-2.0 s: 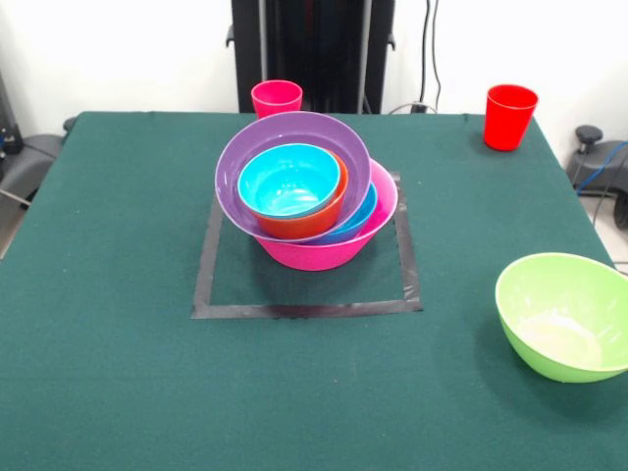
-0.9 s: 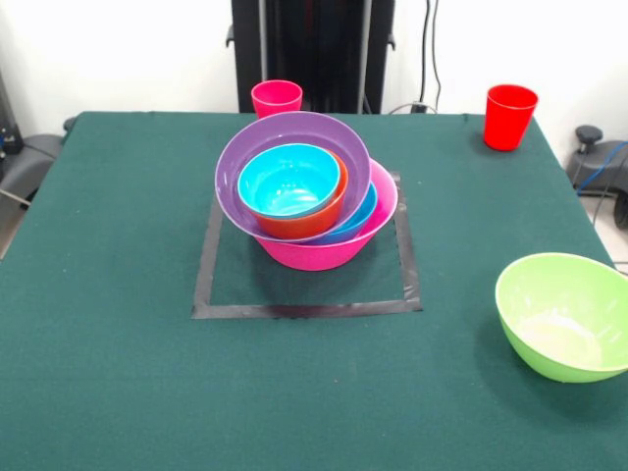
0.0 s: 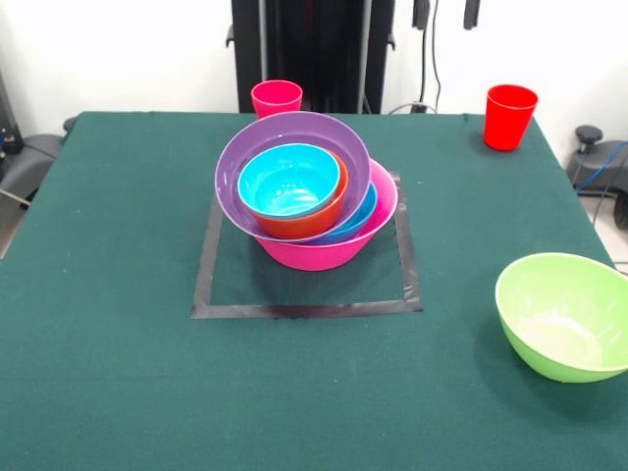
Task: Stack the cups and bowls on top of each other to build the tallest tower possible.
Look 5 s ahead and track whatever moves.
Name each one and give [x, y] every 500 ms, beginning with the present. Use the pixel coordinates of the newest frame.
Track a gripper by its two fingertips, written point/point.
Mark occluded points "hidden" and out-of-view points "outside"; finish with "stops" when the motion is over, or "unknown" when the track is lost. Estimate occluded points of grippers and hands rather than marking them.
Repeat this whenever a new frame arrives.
gripper: [466, 30]/[429, 30] [455, 71]/[420, 70] [464, 97]/[431, 95] [514, 66]/[481, 64] [520, 46]/[487, 45] [488, 71]/[458, 69] [485, 63]/[457, 61] [501, 49]/[473, 48] [493, 58]/[467, 57] [483, 74]/[458, 72] [487, 73]/[462, 71]

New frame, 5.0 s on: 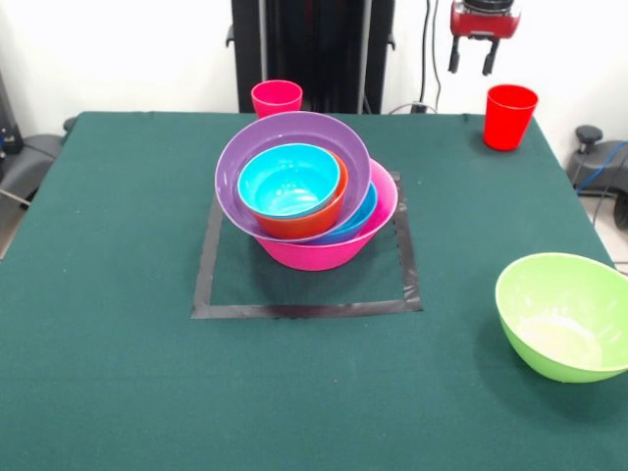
red cup: [509, 117] [509, 117] [512, 121] [513, 126] [514, 127] [520, 131] [531, 141] [528, 147] stops
gripper: [486, 73]/[461, 71] [496, 75]/[471, 73] [514, 91]/[487, 88] [522, 106]/[495, 104] [522, 107]/[495, 105] [540, 103]/[512, 100] [554, 121]/[525, 118] [550, 120]/[520, 117] [553, 111]/[523, 107] [549, 95]/[518, 90] [523, 107]/[493, 100]

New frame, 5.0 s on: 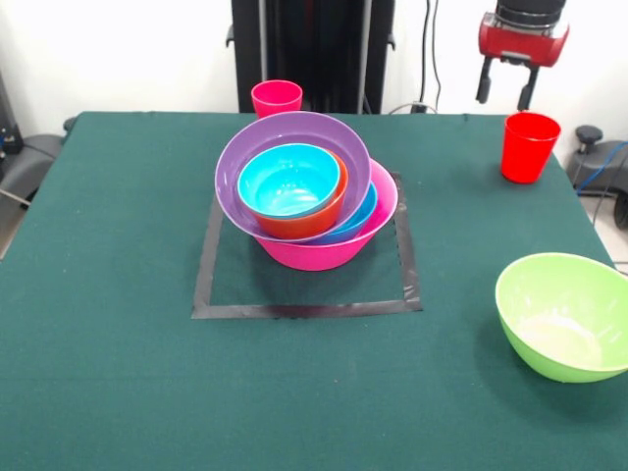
red cup: [529, 147] [529, 147] [529, 147] [528, 147] [523, 145] [512, 143] [529, 139] [542, 148] [558, 161] [581, 127] [566, 66]
gripper: [519, 109]/[489, 103] [508, 119]/[479, 112] [527, 111]/[497, 105] [525, 114]/[496, 108] [499, 145]/[471, 138] [504, 147]/[477, 140] [520, 142]/[498, 137] [519, 146]/[519, 146] [530, 166]/[530, 166] [555, 125]/[555, 125] [540, 61]/[540, 61]

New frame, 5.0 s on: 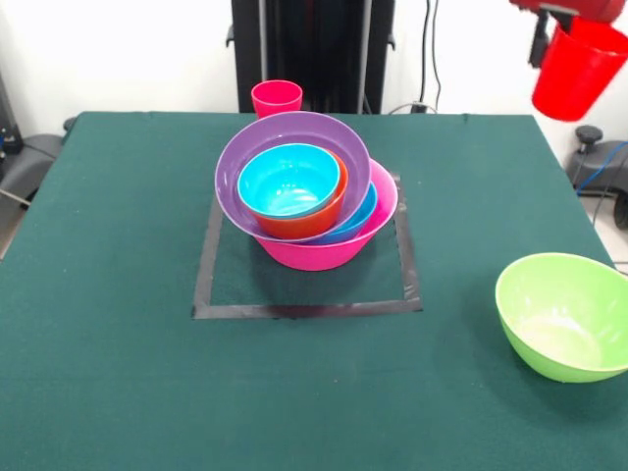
red cup: [579, 69] [451, 41] [299, 26] [204, 86] [228, 149] [278, 135] [301, 124] [318, 126] [323, 125] [321, 129] [320, 142]
small light blue bowl: [289, 182] [289, 182] [289, 182] [289, 182] [289, 182] [289, 182] [289, 182] [289, 182] [297, 182] [301, 181] [307, 179]
gripper: [551, 73]/[551, 73] [436, 32]/[436, 32] [255, 14]/[255, 14] [170, 76]/[170, 76] [203, 153]/[203, 153] [257, 140]/[257, 140] [276, 125]/[276, 125] [292, 129]/[292, 129] [300, 125]/[300, 125] [298, 128]/[298, 128] [296, 140]/[296, 140]

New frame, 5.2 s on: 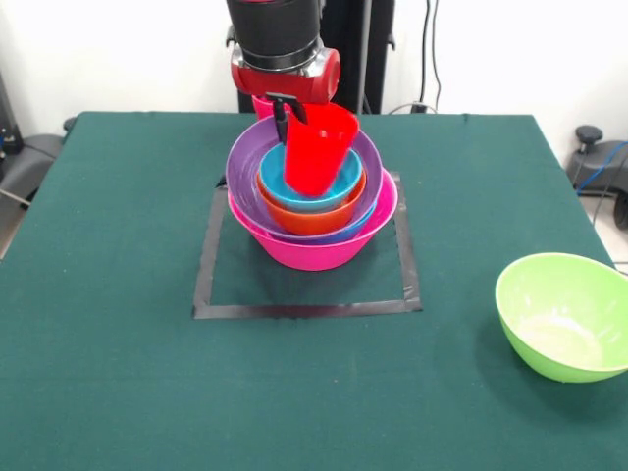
red cup: [319, 147] [308, 160] [303, 165] [280, 169] stops
small light blue bowl: [310, 179] [297, 182] [296, 182] [289, 183] stops
orange bowl: [311, 191] [301, 193] stops
gripper: [298, 143]/[297, 143] [312, 149]/[279, 143] [311, 124]/[276, 118] [320, 42]/[282, 36] [314, 2]/outside [373, 3]/outside [429, 2]/outside [348, 37]/[312, 31] [325, 56]/[294, 49] [349, 46]/[320, 41] [347, 52]/[319, 47]

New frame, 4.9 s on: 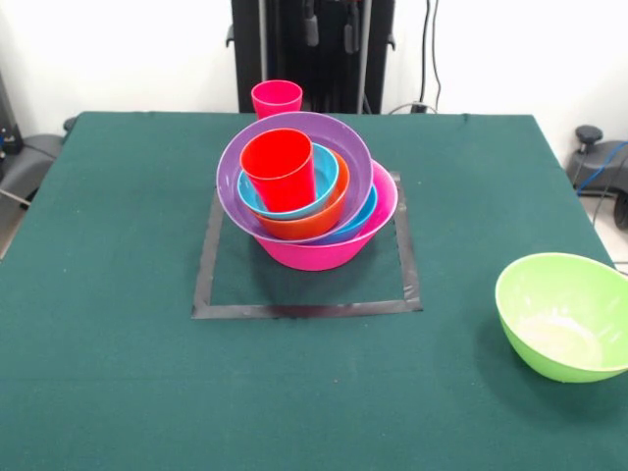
gripper: [350, 49]/[321, 44] [328, 69]/[300, 65] [324, 79]/[296, 74] [330, 85]/[302, 81] [319, 86]/[292, 82] [314, 85]/[286, 81] [320, 92]/[293, 88] [318, 100]/[291, 96] [311, 99]/[284, 95] [317, 106]/[292, 101] [325, 110]/[301, 106]

